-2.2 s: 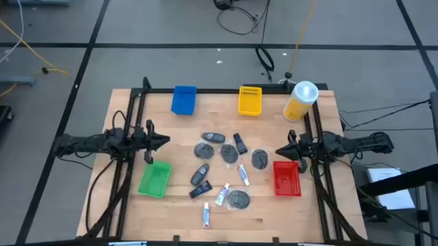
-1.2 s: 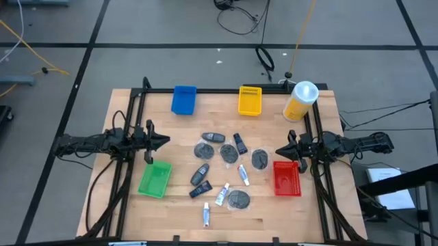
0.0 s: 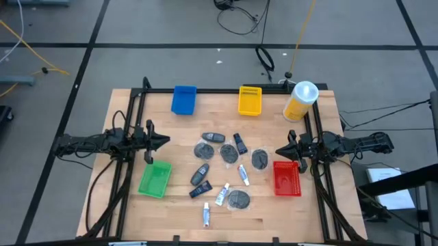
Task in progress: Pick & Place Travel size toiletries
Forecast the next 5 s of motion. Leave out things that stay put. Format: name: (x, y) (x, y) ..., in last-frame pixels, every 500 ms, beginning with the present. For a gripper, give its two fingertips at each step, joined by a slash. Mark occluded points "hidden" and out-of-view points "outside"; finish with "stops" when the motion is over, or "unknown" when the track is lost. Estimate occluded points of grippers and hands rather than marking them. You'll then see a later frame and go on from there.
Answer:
robot's left gripper: (171, 139)/(171, 140) (171, 139)/(171, 140) (171, 139)/(171, 140) (170, 137)/(170, 138) (165, 125)/(165, 126) stops
robot's right gripper: (273, 153)/(273, 153) (275, 148)/(275, 148) (285, 127)/(285, 127) (296, 111)/(296, 111) (271, 129)/(272, 125) (261, 151)/(262, 145) (255, 155)/(256, 149) (247, 157)/(249, 147) (248, 158)/(251, 149) (250, 154)/(252, 149) (252, 149)/(252, 149)

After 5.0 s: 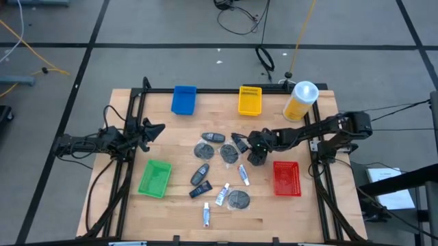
round black pad in clear wrap: (259, 158) (259, 152) (271, 162) (285, 178) stops
robot's left gripper: (166, 126)/(166, 126) (167, 127)/(167, 128) (167, 127)/(167, 127) (166, 127)/(166, 127) (180, 134)/(180, 135) (188, 154)/(188, 155) (190, 170)/(191, 171) (194, 171)/(196, 173) (194, 167)/(202, 174) (205, 161)/(211, 171) (200, 166)/(210, 176)
robot's right gripper: (252, 149)/(252, 149) (250, 142)/(250, 141) (263, 153)/(263, 153) (273, 168)/(273, 168) (275, 172)/(275, 172) (277, 170)/(277, 170) (277, 171)/(277, 169) (278, 175)/(280, 170) (276, 166)/(278, 162) stops

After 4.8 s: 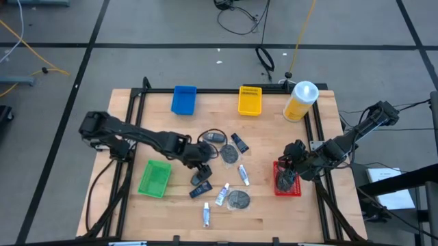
dark grey bottle: (200, 174) (200, 174) (200, 174) (198, 174) (196, 174) (185, 167) hidden hidden (158, 176) stops
robot's left gripper: (202, 163)/(210, 174) (200, 167)/(210, 176) (197, 168)/(206, 179) (197, 170)/(203, 178) (196, 173)/(201, 179) (183, 164)/(189, 169) (160, 172)/(168, 177) (153, 174)/(162, 177) (153, 171)/(162, 174) stops
robot's right gripper: (276, 163)/(278, 160) (276, 164)/(278, 160) (276, 164)/(277, 160) (276, 164)/(277, 160) (274, 162)/(275, 158) (265, 153)/(266, 150) (255, 150)/(256, 146) (246, 151)/(247, 147) (242, 148)/(243, 144) (237, 147)/(239, 141) (233, 136)/(234, 130)

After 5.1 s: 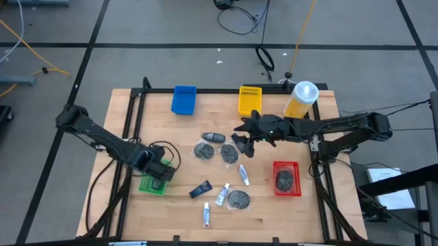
dark navy tube: (240, 143) (240, 143) (240, 143) (240, 143) (240, 143) (240, 143) hidden (246, 129) (249, 105) (250, 97) (250, 100)
robot's left gripper: (153, 169)/(165, 173) (162, 154)/(172, 157) (167, 145)/(176, 148) (167, 142)/(177, 144) (167, 141)/(177, 143) (167, 141)/(177, 144) (167, 141)/(177, 144) (167, 141)/(177, 144) (167, 139)/(177, 142) stops
robot's right gripper: (231, 136)/(233, 129) (231, 138)/(233, 132) (236, 129)/(240, 124) (234, 137)/(240, 130) (229, 140)/(234, 133) (236, 144)/(241, 138) (238, 141)/(241, 138) (236, 125)/(240, 122) (240, 95)/(244, 94) (246, 84)/(250, 84) (243, 91)/(247, 91)

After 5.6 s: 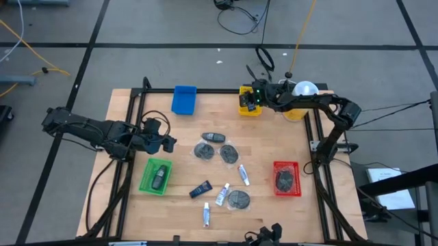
round black pad in clear wrap: (204, 151) (204, 151) (204, 151) (204, 151) (204, 151) (204, 151) (204, 151) (203, 152) (206, 155) (214, 160) (220, 153)
robot's left gripper: (168, 138)/(177, 140) (168, 138)/(177, 141) (179, 140)/(188, 145) (190, 150)/(197, 158) (189, 148)/(193, 159) (192, 145)/(195, 156) (192, 147)/(194, 157) (192, 151)/(193, 155) (194, 157)/(194, 157) (205, 161)/(205, 161) (214, 158)/(214, 158)
robot's right gripper: (243, 95)/(248, 95) (243, 92)/(249, 91) (246, 102)/(251, 98) (255, 109)/(259, 106) (255, 109)/(259, 106) (255, 109)/(259, 106) (255, 109)/(259, 106) (255, 111)/(259, 108) (252, 117)/(256, 113) (246, 132)/(249, 127) (240, 143)/(242, 138)

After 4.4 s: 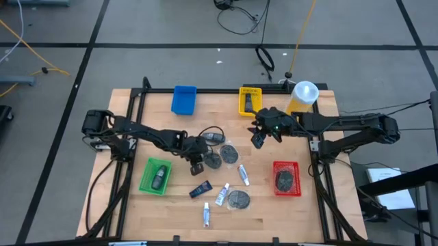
round black pad in clear wrap: (212, 160) (219, 155) (225, 148) (227, 144) (227, 144) (229, 144) (240, 145) (263, 156) (283, 172) (290, 178) (288, 179)
robot's left gripper: (203, 161)/(203, 161) (213, 159)/(213, 159) (219, 153)/(219, 153) (222, 150)/(222, 150) (222, 150)/(222, 150) (222, 150)/(222, 151) (221, 152)/(224, 158) stops
robot's right gripper: (247, 128)/(251, 124) (241, 142)/(243, 137) (239, 149)/(241, 144) (230, 147)/(233, 141) (230, 145)/(230, 143) (230, 145)/(230, 144) (243, 143)/(243, 142) (268, 151)/(268, 151) (288, 173)/(288, 173) (292, 175)/(292, 175) (288, 178)/(288, 177)

